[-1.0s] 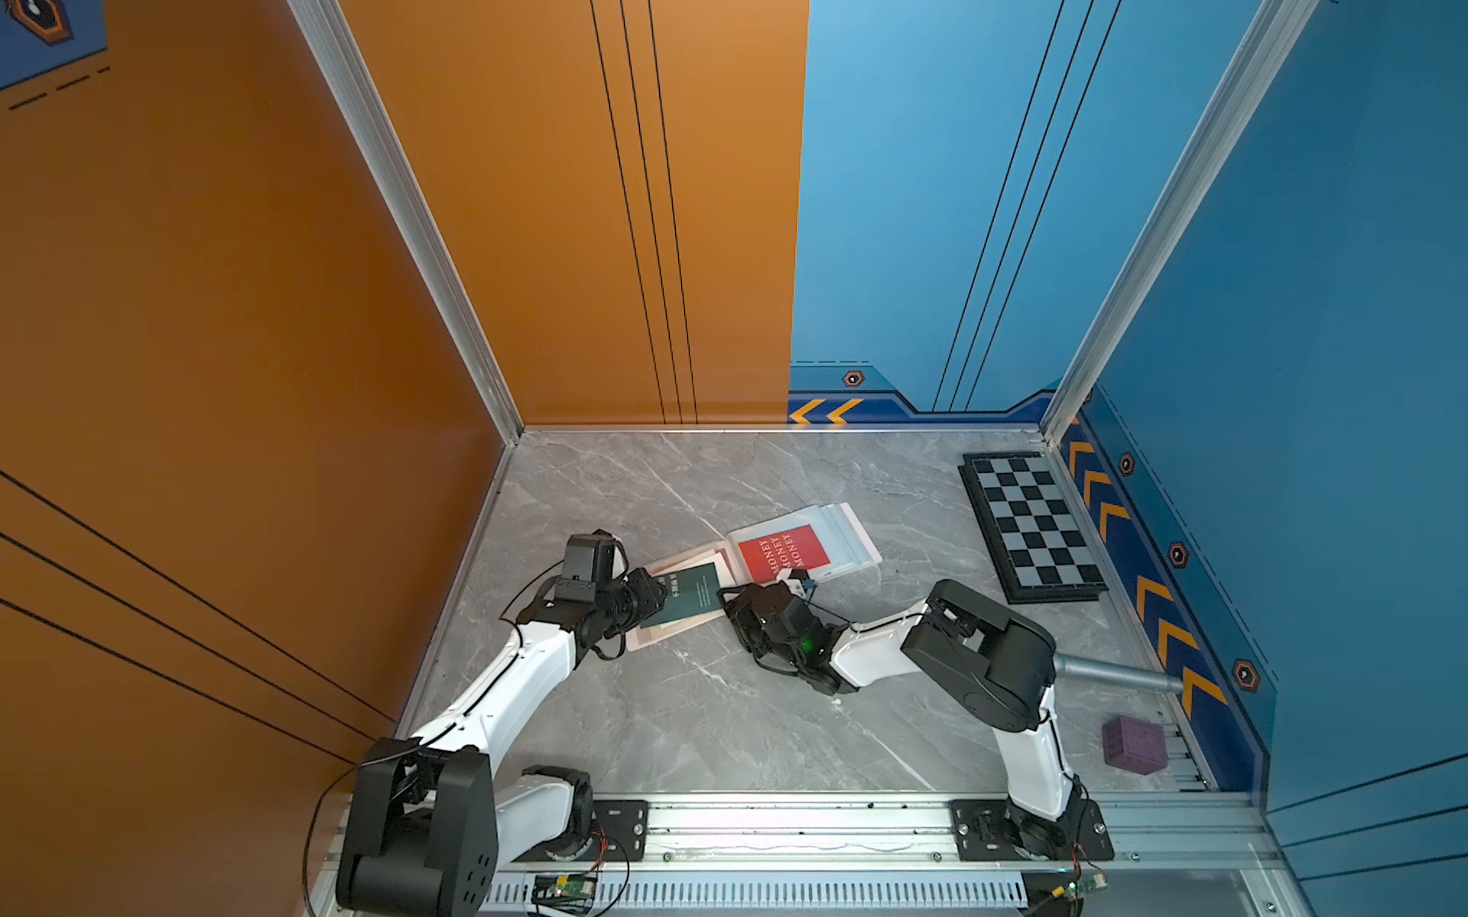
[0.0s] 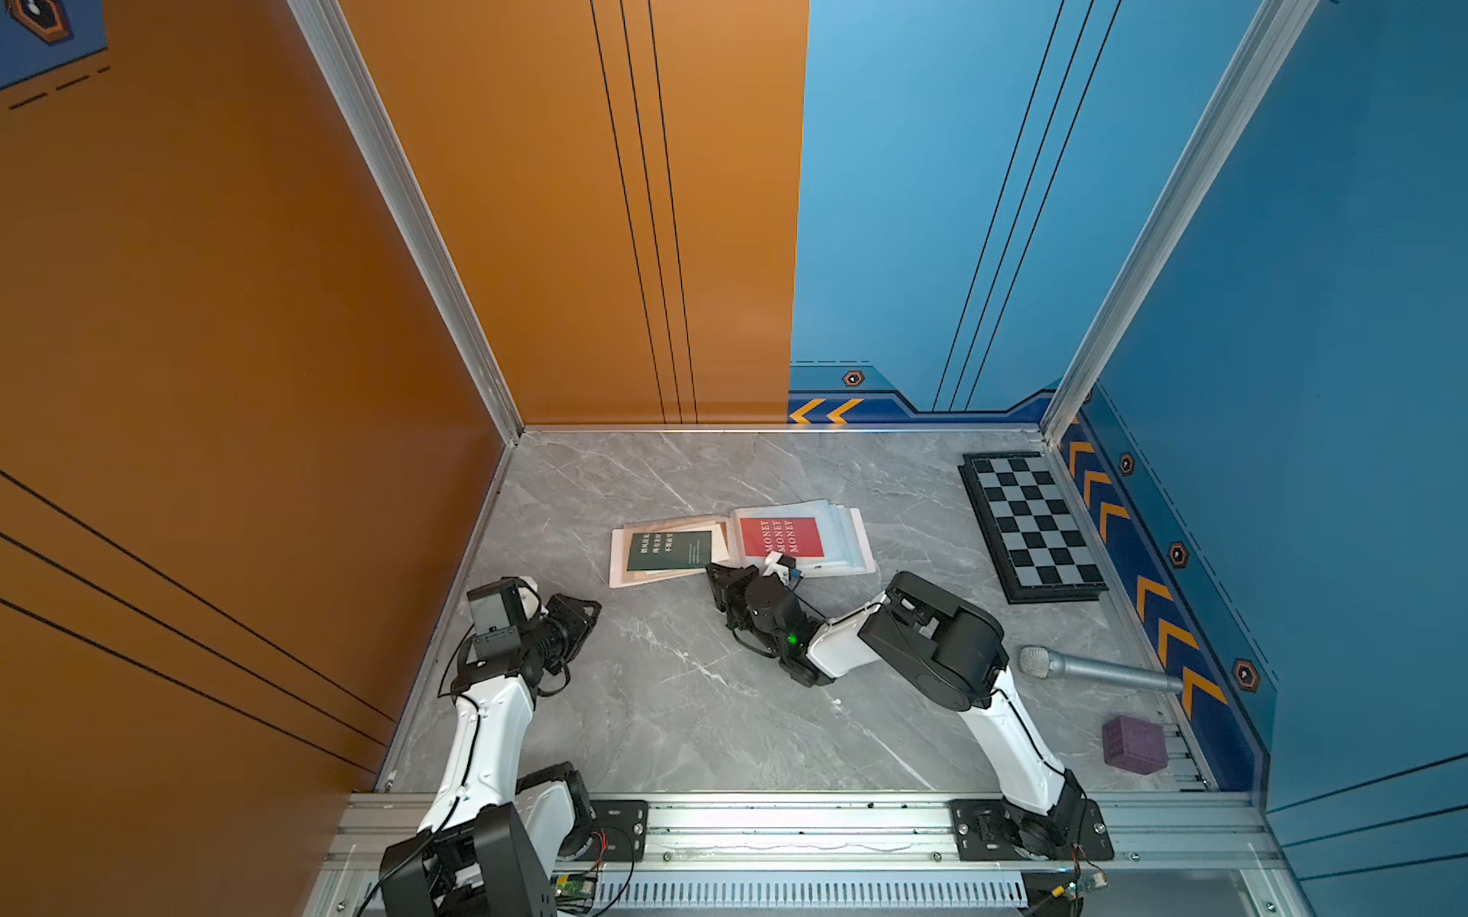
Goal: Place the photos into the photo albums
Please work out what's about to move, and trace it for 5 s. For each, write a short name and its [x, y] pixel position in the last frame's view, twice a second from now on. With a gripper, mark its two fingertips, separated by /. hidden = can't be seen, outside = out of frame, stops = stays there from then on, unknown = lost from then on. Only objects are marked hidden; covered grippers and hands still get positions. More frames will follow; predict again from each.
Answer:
pink photo album: [741, 546] [741, 546] [741, 546] [741, 546] [737, 548] [741, 548] [773, 544] [809, 549] stops
robot's left gripper: [592, 619]/[599, 606] [601, 600]/[604, 580] [614, 567]/[616, 552] [622, 553]/[622, 553] [621, 553]/[621, 553] [629, 534]/[629, 534] [674, 514]/[674, 514] [777, 508]/[777, 508] [839, 555]/[865, 552] [841, 530]/[876, 528] [645, 523]/[691, 509]
robot's right gripper: [709, 567]/[709, 567] [712, 566]/[712, 566] [714, 566]/[714, 567] [711, 569]/[711, 577] [747, 563]/[750, 583] [848, 523]/[855, 541] [857, 539]/[867, 549] [856, 540]/[866, 550] [893, 541]/[901, 554] [926, 527]/[938, 540] [959, 527]/[996, 539]

